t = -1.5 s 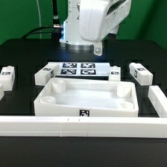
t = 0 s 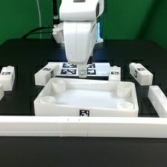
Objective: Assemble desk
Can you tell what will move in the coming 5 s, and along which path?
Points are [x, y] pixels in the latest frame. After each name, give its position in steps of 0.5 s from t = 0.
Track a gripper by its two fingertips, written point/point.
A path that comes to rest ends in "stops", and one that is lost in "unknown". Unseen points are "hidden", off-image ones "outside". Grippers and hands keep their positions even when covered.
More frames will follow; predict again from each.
white square tabletop: [88, 99] [87, 100] [86, 101] [85, 102] [85, 102] [91, 103] [104, 104] [109, 104] stops
gripper: [84, 74]/[88, 64] [81, 90]/[85, 79] [77, 96]/[83, 84] [80, 91]/[81, 89] [80, 90]/[81, 89] [84, 91]/[84, 90] [91, 93]/[92, 92] [96, 95]/[96, 90] [95, 92]/[97, 80] [98, 70]/[107, 62] [118, 68]/[130, 61]

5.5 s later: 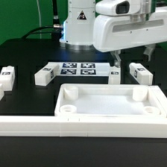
white table leg: [141, 74] [141, 74] [141, 74] [141, 74] [141, 74] [141, 74] [141, 74] [141, 74] [140, 64] [140, 55] [145, 51]
gripper: [121, 66]/[142, 62] [131, 68]/[155, 65] [132, 66]/[155, 65] [131, 66]/[153, 65] [133, 70]/[155, 69] [133, 77]/[155, 75] [134, 78]/[155, 76] [139, 77]/[149, 77] [138, 65]/[148, 65] [137, 55]/[148, 54] [141, 49]/[152, 48]

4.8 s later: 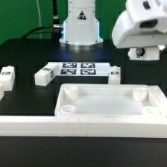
white table leg: [144, 53] [146, 48] [151, 51] [154, 53] [157, 55] [158, 59] [158, 62] [157, 69] [158, 76] [158, 78] [157, 81]
gripper: [142, 56]/[152, 55] [143, 47]/[155, 47] [150, 45]/[163, 44] [156, 43]/outside [154, 43]/outside [154, 44]/outside [154, 49]/outside [154, 55]/outside [155, 63]/outside [155, 64]/outside [155, 67]/outside

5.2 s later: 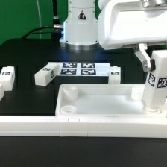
gripper: [154, 69]/outside [153, 70]/[166, 69] [145, 72]/outside [141, 66]/outside [143, 57]/outside [143, 61]/outside [145, 62]/outside [146, 67]/outside [155, 68]/outside [155, 67]/outside [148, 67]/[165, 67]

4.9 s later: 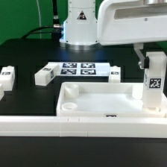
white table leg: [154, 83] [153, 83] [153, 84] [154, 85] [155, 85] [156, 86] [156, 86] [156, 86] [156, 86] [154, 86] [153, 86]
gripper: [149, 68]/[166, 66] [145, 67]/[162, 67] [144, 65]/[158, 67] [145, 65]/[155, 68] [142, 64]/[165, 70] [138, 66]/outside [138, 69]/outside [140, 71]/outside [149, 70]/[164, 68] [147, 70]/[164, 69] [147, 69]/[162, 70]

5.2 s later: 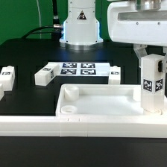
gripper: [148, 68]/[161, 70] [146, 68]/[166, 71] [139, 69]/outside [138, 71]/outside [142, 72]/outside [150, 70]/[164, 68] [147, 70]/[164, 69] [146, 69]/[162, 71] [147, 69]/[161, 71] [138, 69]/outside [140, 73]/outside

